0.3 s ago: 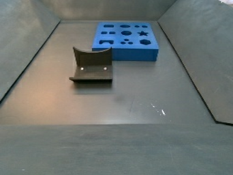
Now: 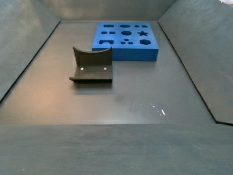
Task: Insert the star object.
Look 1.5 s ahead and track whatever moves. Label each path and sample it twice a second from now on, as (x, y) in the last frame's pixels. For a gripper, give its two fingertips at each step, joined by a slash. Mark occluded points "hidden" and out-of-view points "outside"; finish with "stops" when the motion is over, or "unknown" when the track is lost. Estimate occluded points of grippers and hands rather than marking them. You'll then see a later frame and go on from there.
blue star-shaped peg: hidden (145, 7) (145, 18) (144, 22)
robot gripper: outside outside (139, 14)/(153, 15) (138, 20)/(151, 21)

